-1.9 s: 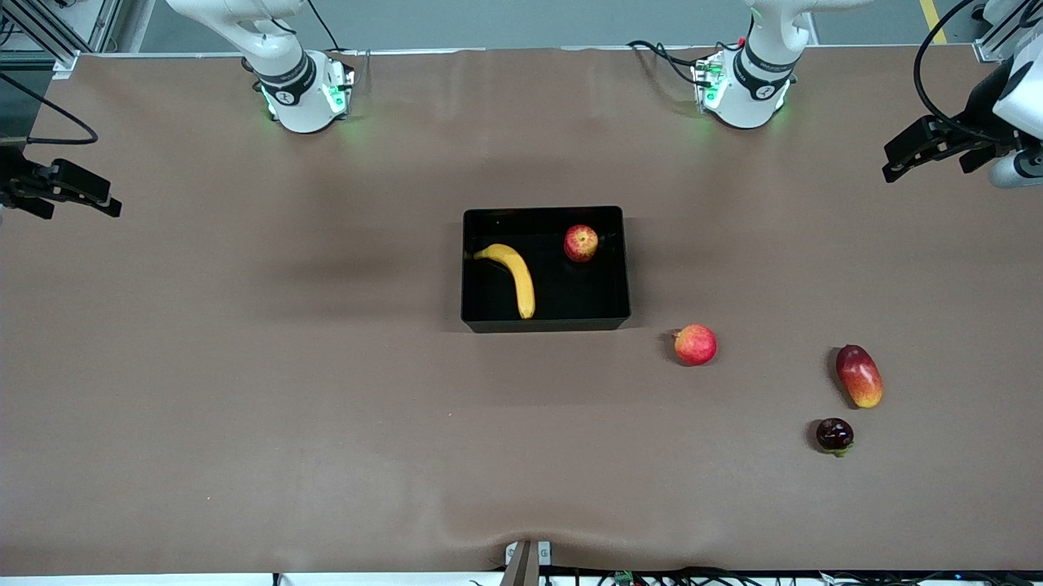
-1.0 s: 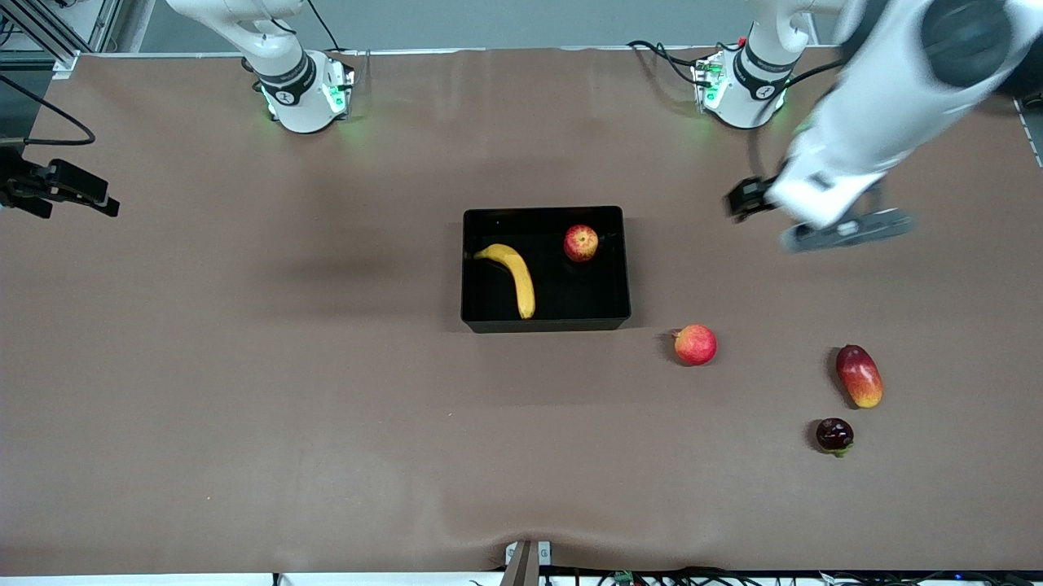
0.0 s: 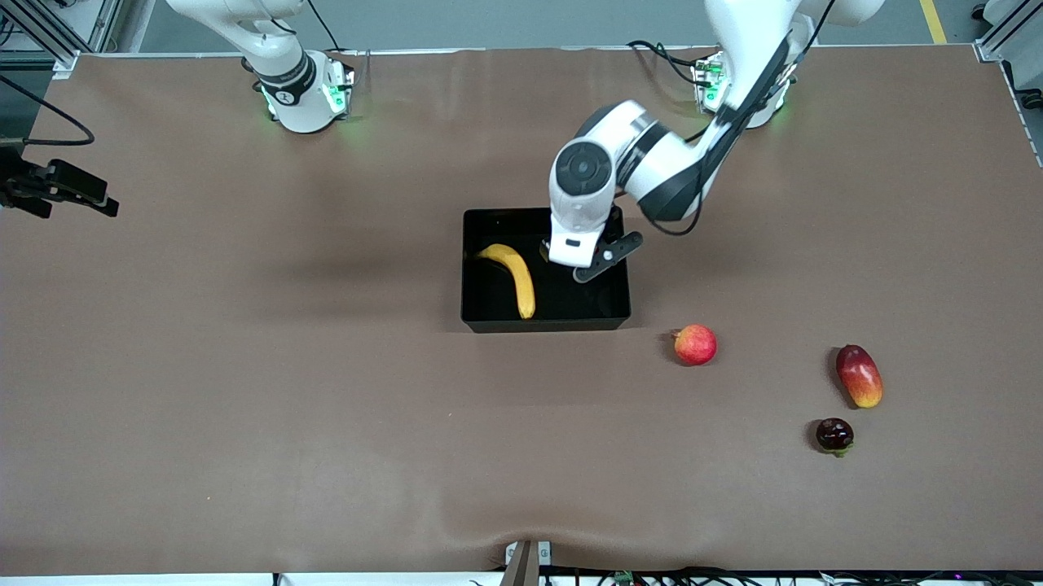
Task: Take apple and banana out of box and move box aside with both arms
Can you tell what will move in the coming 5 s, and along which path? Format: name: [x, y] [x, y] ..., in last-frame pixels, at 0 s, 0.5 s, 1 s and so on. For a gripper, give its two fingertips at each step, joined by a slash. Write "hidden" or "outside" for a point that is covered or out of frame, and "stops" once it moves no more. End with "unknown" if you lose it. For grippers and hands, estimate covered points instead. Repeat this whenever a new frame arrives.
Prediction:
red apple: hidden hidden [580, 243] [593, 256] [637, 275] [743, 298] [812, 322] [785, 331] stops
robot's left gripper: [558, 254]/[596, 229] [559, 254]/[592, 229] [566, 252]/[600, 231] [574, 265]/[606, 252] [601, 288]/[638, 274] [730, 313]/[770, 294] [803, 338]/[838, 320] [774, 341]/[807, 326] [775, 352]/[815, 336] [736, 346]/[784, 330] [595, 285]/[642, 267]
robot's right gripper: [53, 213]/[115, 211] [58, 217]/[119, 215] [63, 220]/[126, 217] [112, 241]/[166, 236] [191, 244]/[238, 233] [220, 243]/[267, 228] [191, 258]/[239, 247] [137, 283]/[186, 276] [108, 297]/[159, 290] [104, 295]/[153, 294] [126, 280]/[168, 294]

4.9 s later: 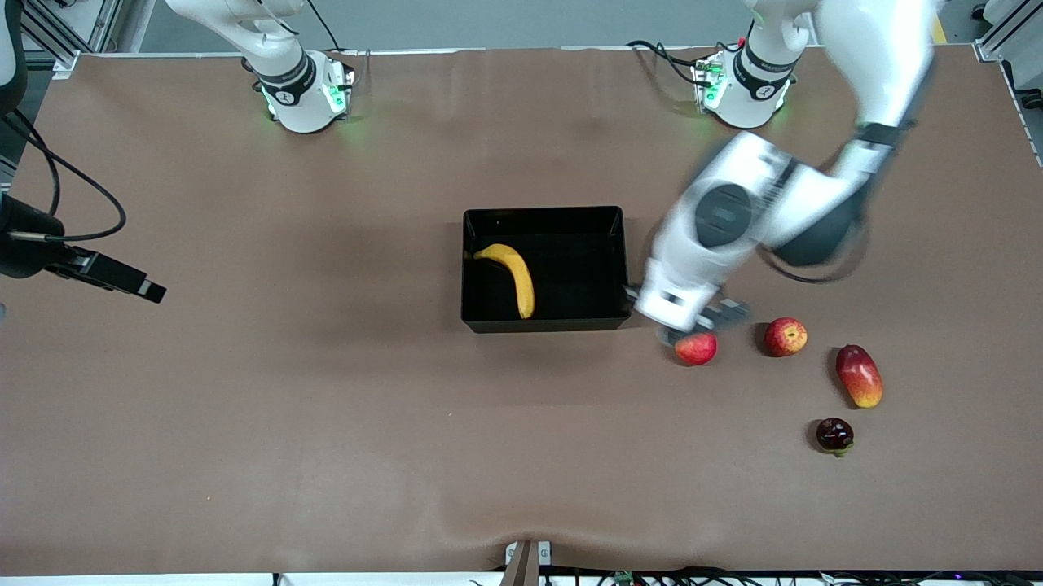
yellow banana: [512, 277] [512, 277] [510, 279] [509, 281] [532, 280] [573, 278] [659, 276] [752, 270] [803, 270] [813, 280] [818, 285]
black box: [546, 269] [546, 269] [545, 270] [543, 271] [543, 273] [543, 274] [543, 275] [543, 275] [543, 275] [497, 288] [419, 306]
robot's left gripper: [638, 306]/[687, 289] [521, 271]/[564, 256] [500, 287]/[540, 276] [504, 287]/[526, 282] [508, 290]/[525, 287] [540, 280]/[560, 275] [663, 286]/[683, 280] [767, 279]/[785, 270] [805, 276]/[820, 265] [822, 286]/[837, 278] [817, 291]/[837, 283]
robot's right gripper: [118, 285]/[161, 297] [146, 269]/[186, 287] [157, 261]/[198, 280] [240, 317]/[283, 334] [296, 307]/[341, 320] [348, 291]/[395, 295] [388, 305]/[433, 299] [423, 294]/[466, 285] [436, 291]/[474, 284] [439, 285]/[447, 284] [335, 305]/[337, 305]

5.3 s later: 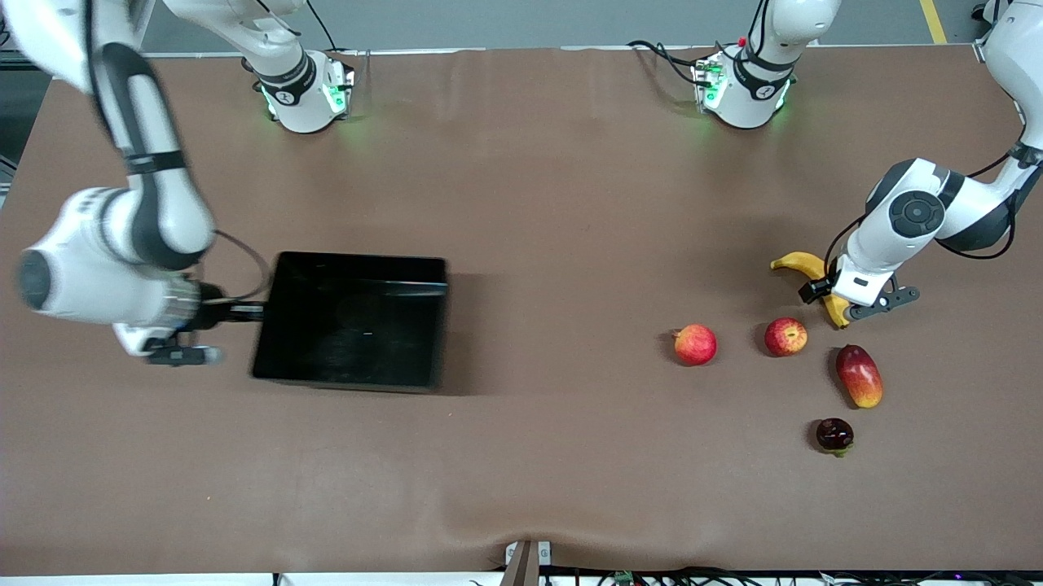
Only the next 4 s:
black box: [350, 321] [246, 319] [235, 318] [225, 317] stops
robot's left gripper: [811, 300]/[846, 288] [812, 317]/[860, 301] [846, 303]/[906, 286] [843, 284]/[911, 272] [872, 280]/[943, 273] [914, 240]/[987, 232] [906, 199]/[977, 191] [892, 173]/[963, 166] [890, 174]/[960, 165]
robot's right gripper: [264, 317]/[266, 317] [168, 309]/[169, 309] [143, 313]/[152, 313] [78, 329]/[117, 324] [116, 331]/[164, 329] [98, 277]/[150, 280] [76, 242]/[134, 242] [72, 227]/[137, 223] [70, 227]/[135, 223]

